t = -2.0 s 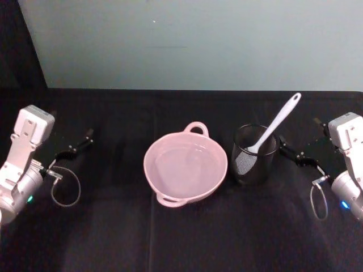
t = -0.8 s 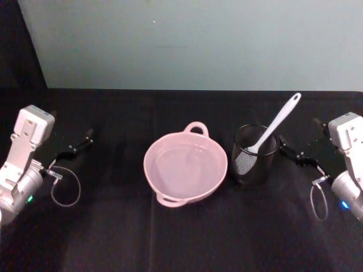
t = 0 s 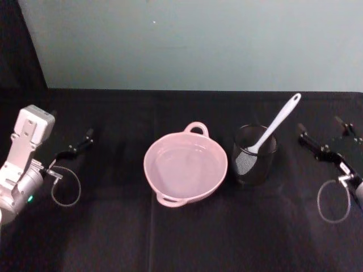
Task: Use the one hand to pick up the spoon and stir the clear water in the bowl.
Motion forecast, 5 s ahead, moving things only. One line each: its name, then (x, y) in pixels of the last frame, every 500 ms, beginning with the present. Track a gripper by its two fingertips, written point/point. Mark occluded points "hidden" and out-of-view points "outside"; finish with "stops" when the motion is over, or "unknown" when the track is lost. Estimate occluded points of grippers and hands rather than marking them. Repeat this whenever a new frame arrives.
white silicone spoon: (265, 137) (265, 137) (265, 137) (265, 137) (265, 137) (268, 120) (258, 95) (257, 88) (257, 89) (248, 83) (204, 105)
robot's right gripper: (298, 128)/(333, 120) (294, 95)/(314, 102) (279, 96)/(294, 108) (282, 98)/(293, 105) (292, 100)/(296, 102) (292, 80)/(294, 80) (269, 50)/(272, 49) (263, 44)/(266, 43) (264, 45)/(267, 43) (253, 38)/(256, 36) (195, 64)/(198, 62)

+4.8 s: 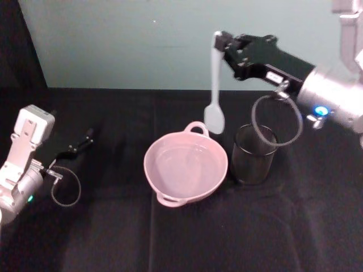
white silicone spoon: (216, 86) (186, 133) (173, 145) (170, 130) (187, 113) (199, 126) (199, 122) (198, 119) (198, 116) (195, 133) (181, 124)
robot's right gripper: (217, 42)/(220, 40) (183, 95)/(186, 93) (171, 108)/(173, 106) (168, 93)/(170, 91) (189, 75)/(191, 74) (199, 89)/(201, 87) (169, 100)/(172, 98) (171, 81)/(174, 79) (199, 78)/(201, 76) (194, 97)/(197, 95) (165, 94)/(167, 92)

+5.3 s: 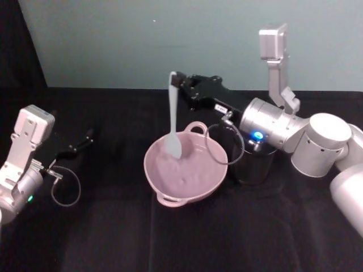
white silicone spoon: (173, 118) (197, 116) (190, 132) (167, 133) (179, 116) (192, 124) (179, 135) (178, 131) (194, 120) (189, 132) (167, 135)
robot's right gripper: (172, 80)/(175, 79) (199, 78)/(201, 77) (192, 97)/(194, 95) (161, 96)/(164, 93) (178, 77)/(181, 76) (196, 86)/(198, 84) (177, 103)/(180, 101) (162, 92)/(164, 90) (192, 78)/(195, 77) (191, 95)/(193, 93) (160, 102)/(162, 100)

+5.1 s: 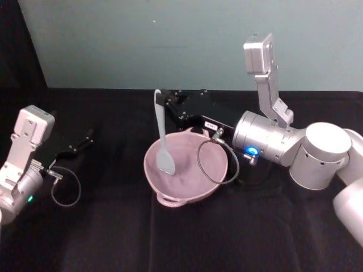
white silicone spoon: (162, 134) (185, 119) (191, 125) (186, 134) (168, 131) (185, 118) (185, 112) (185, 106) (221, 81) (259, 66) (263, 102)
robot's right gripper: (158, 99)/(160, 96) (184, 79)/(186, 77) (207, 86)/(210, 85) (178, 102)/(181, 100) (160, 96)/(163, 93) (193, 82)/(195, 80) (177, 95)/(179, 93) (186, 66)/(189, 64) (234, 12)/(238, 10) (272, 24)/(275, 22) (278, 61)/(281, 60)

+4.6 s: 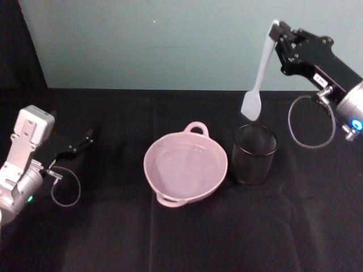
white silicone spoon: (261, 74) (264, 109) (260, 129) (263, 132) (266, 136) (266, 138) stops
robot's right gripper: (274, 33)/(277, 31) (277, 67)/(280, 66) (282, 87)/(284, 87) (292, 95)/(294, 96) (295, 99)/(297, 99) (289, 103)/(295, 105) (279, 114)/(296, 120) (293, 134)/(321, 134) (301, 155)/(333, 148) (286, 139)/(317, 125) (283, 143)/(313, 126)

